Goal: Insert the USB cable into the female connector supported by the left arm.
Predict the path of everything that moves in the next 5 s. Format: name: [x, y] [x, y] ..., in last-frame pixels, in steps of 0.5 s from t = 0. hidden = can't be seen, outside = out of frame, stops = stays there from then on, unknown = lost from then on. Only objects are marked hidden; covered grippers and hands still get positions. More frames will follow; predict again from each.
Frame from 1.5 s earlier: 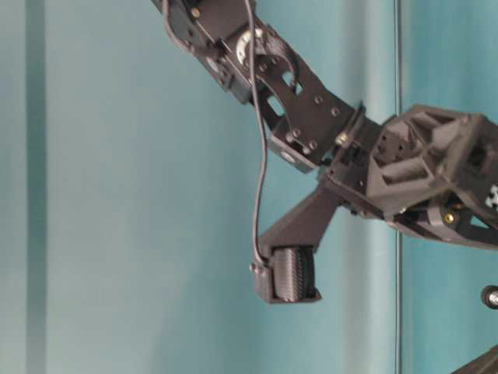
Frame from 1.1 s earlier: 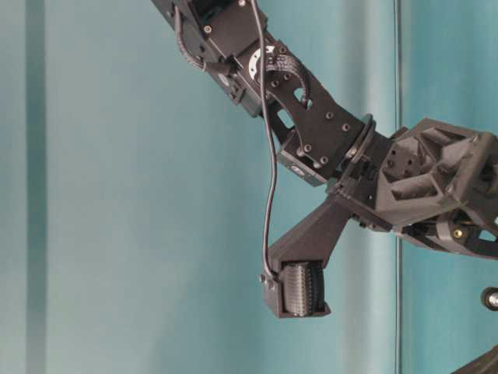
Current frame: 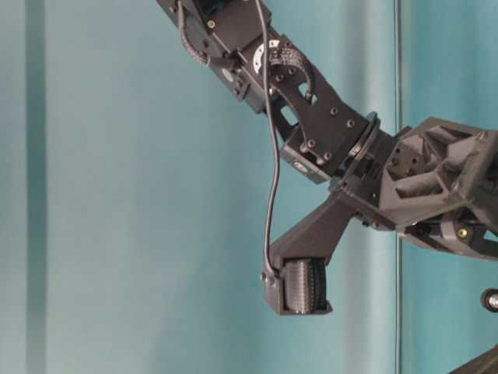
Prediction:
black connector mount with silver bolt: [491, 300] [491, 298] [491, 296] [491, 296] [491, 296] [491, 295] [491, 295] [491, 294] [491, 294] [491, 293] [491, 288]

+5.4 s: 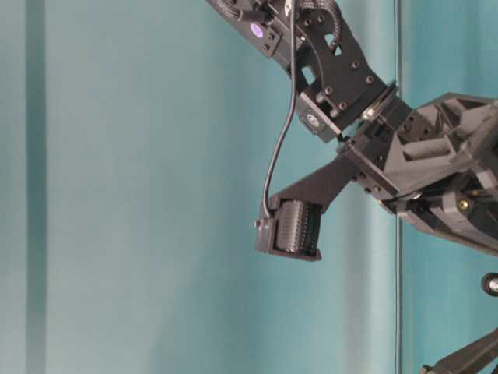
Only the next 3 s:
black connector mount with silver bolt: [491, 284] [491, 284] [492, 277] [492, 271] stops

